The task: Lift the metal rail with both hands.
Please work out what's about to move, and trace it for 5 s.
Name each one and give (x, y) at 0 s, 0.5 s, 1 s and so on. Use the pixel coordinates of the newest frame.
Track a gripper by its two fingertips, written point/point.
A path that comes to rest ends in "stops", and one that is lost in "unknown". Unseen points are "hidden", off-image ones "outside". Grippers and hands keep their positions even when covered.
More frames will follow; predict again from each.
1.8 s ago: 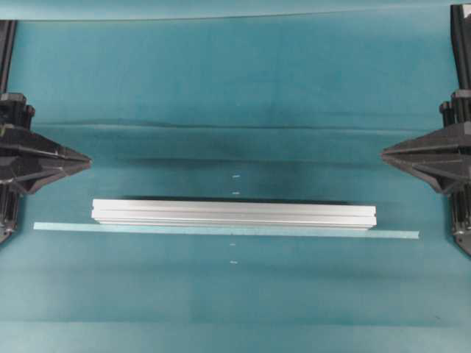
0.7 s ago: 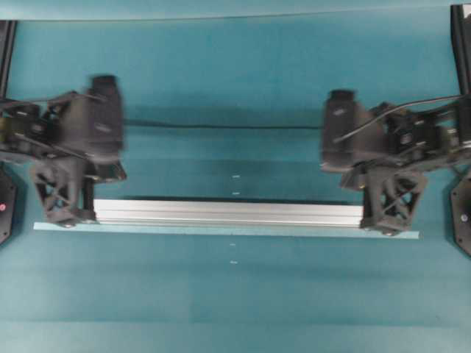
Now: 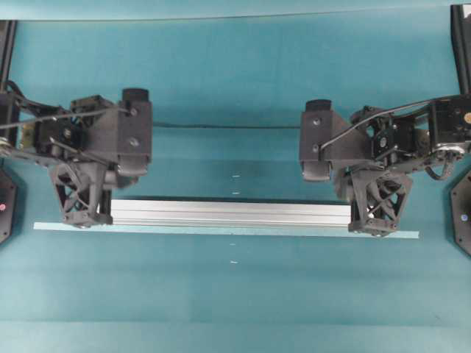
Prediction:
silver metal rail: (234, 214) (234, 214) (234, 214) (234, 214) (234, 214) (234, 214) (234, 214) (234, 214) (235, 210) (236, 193) (242, 173)
robot's left gripper: (153, 176)/(152, 190) (163, 168)/(159, 221) (170, 176)/(166, 225) (170, 184)/(166, 232) (172, 193)/(168, 239) (174, 194)/(170, 240) (174, 211)/(173, 226) (174, 211)/(173, 226) (175, 209)/(173, 224) (167, 188)/(166, 206) (160, 167)/(158, 187)
robot's right gripper: (331, 206)/(331, 184) (327, 228)/(326, 177) (316, 240)/(313, 191) (315, 247)/(312, 200) (314, 248)/(311, 202) (313, 243)/(311, 198) (313, 232)/(313, 214) (313, 232)/(312, 214) (313, 229)/(313, 210) (330, 212)/(330, 191) (347, 197)/(348, 173)

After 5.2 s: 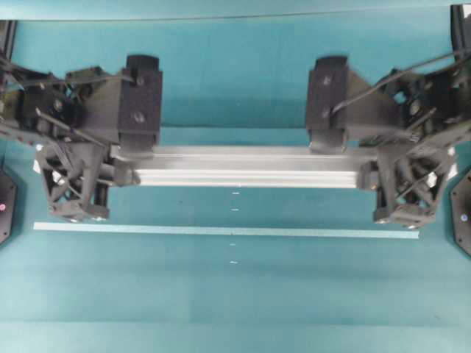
silver metal rail: (245, 167) (247, 151) (247, 149) (247, 169) (244, 189) (241, 197) (237, 201) (234, 207) (235, 211) stops
robot's left gripper: (158, 161)/(157, 182) (160, 142)/(158, 166) (160, 141)/(159, 165) (163, 161)/(162, 182) (163, 182)/(161, 201) (163, 189)/(162, 206) (164, 195)/(163, 211) (162, 200)/(161, 216) (168, 204)/(167, 219) stops
robot's right gripper: (353, 191)/(354, 165) (363, 180)/(364, 153) (363, 181)/(364, 153) (353, 196)/(355, 171) (337, 211)/(339, 189) (329, 217)/(330, 196) (323, 219)/(324, 199) (315, 225)/(316, 206) (319, 229)/(320, 211) (315, 234)/(316, 216) (315, 235)/(316, 217)

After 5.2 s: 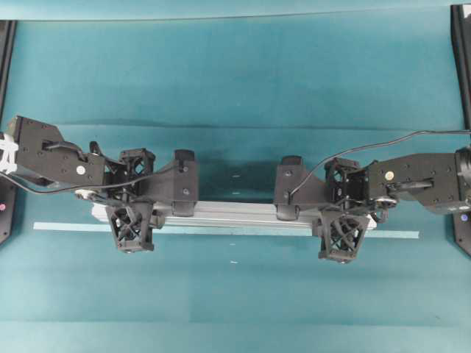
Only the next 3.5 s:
robot's left gripper: (170, 205)/(169, 221) (171, 208)/(171, 223) (175, 208)/(174, 224) (176, 208)/(176, 224) (175, 196)/(175, 237) (177, 191)/(177, 237) (176, 176)/(173, 228) (160, 155)/(156, 212)
robot's right gripper: (315, 235)/(315, 217) (315, 231)/(316, 213) (315, 231)/(316, 213) (314, 234)/(316, 212) (316, 247)/(320, 204) (303, 240)/(310, 195) (297, 219)/(304, 171) (319, 198)/(324, 145)

